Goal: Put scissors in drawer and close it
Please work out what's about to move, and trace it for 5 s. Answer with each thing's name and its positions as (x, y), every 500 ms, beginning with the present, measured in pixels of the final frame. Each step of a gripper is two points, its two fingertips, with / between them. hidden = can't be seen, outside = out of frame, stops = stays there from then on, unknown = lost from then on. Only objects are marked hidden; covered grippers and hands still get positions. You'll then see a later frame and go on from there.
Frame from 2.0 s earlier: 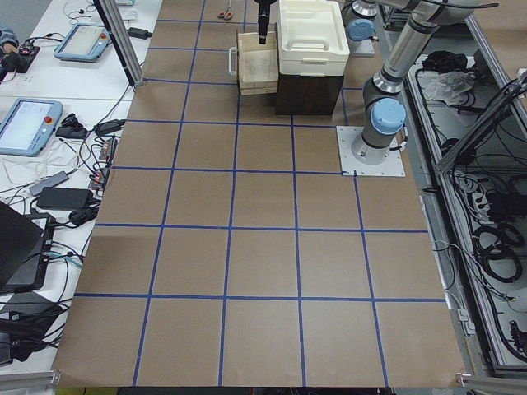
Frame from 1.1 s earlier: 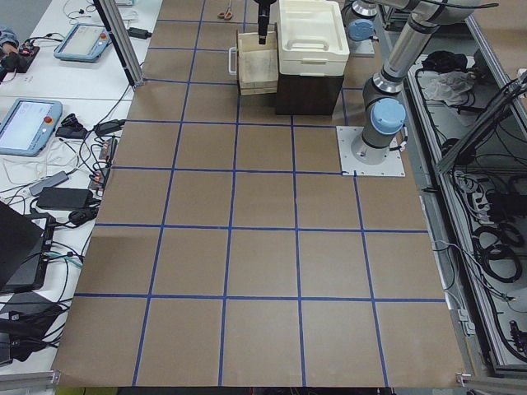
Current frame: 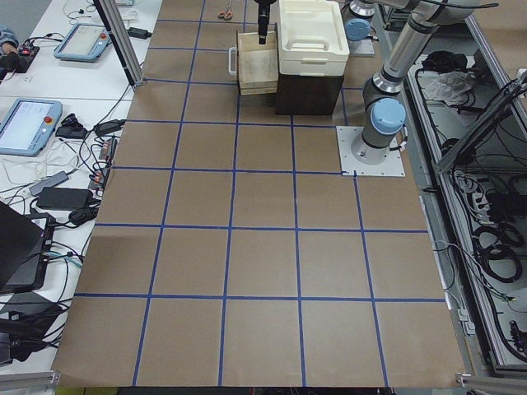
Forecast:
robot's right gripper: outside outside outside outside outside (237, 3)/outside (234, 5)/(220, 3) (236, 8)/(221, 7) (238, 10)/(223, 10) (237, 11)/(225, 10) (234, 10)/(229, 10)

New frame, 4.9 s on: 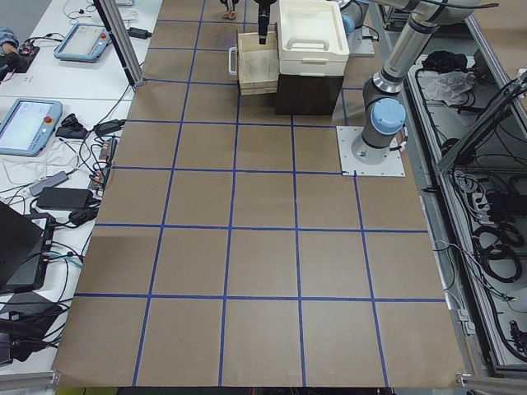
orange-handled scissors: (230, 12) hidden hidden hidden hidden (238, 18) (246, 36) (250, 47) (254, 59) (255, 65) (255, 69)
robot's right gripper: (234, 11)/(229, 11) (233, 4)/(228, 4) outside outside (232, 1)/(225, 0) (242, 19)/(235, 19) (251, 39)/(244, 39) (256, 51)/(250, 51) (259, 60)/(252, 61) stops

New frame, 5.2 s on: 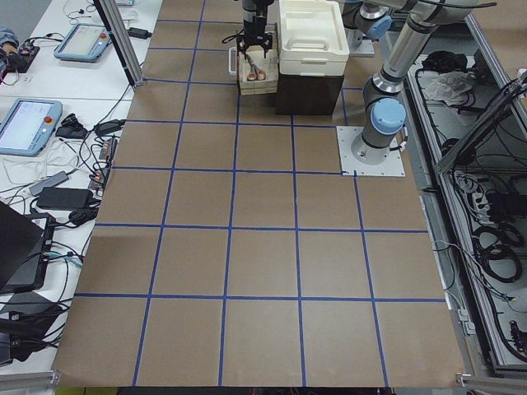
orange-handled scissors: (254, 70) (254, 70) (254, 70) (254, 70) (254, 70) (254, 70) (257, 70) (264, 69) (271, 69) (276, 68) hidden
wooden drawer with white handle: (257, 63) (257, 63) (257, 63) (257, 63) (257, 63) (257, 63) (259, 62) (267, 62) (274, 61) (281, 61) (288, 60)
robot's left gripper: (260, 45)/(261, 29) (257, 46)/(258, 30) (238, 47)/(240, 31) (223, 52)/(225, 38) (213, 61)/(217, 47) (217, 70)/(220, 57) (220, 74)/(224, 62) (229, 73)/(233, 60) (238, 69)/(240, 56) (251, 72)/(254, 60) (262, 72)/(264, 59)
robot's right gripper: (263, 60)/(248, 61) (257, 45)/(237, 42) (243, 25)/(231, 14) (237, 3)/outside outside outside stops

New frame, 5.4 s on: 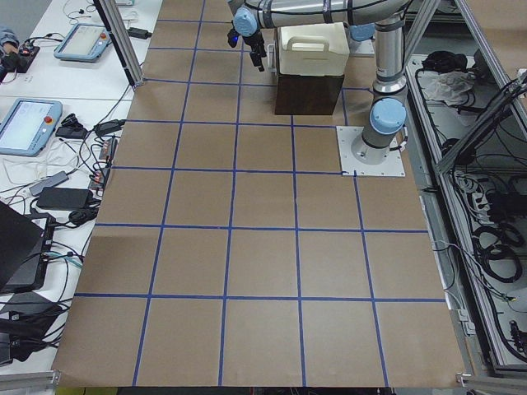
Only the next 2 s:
robot's left gripper: (263, 72)/(265, 59) (248, 60)/(251, 47) (250, 36)/(252, 22) (259, 41)/(261, 26) (247, 46)/(248, 29)

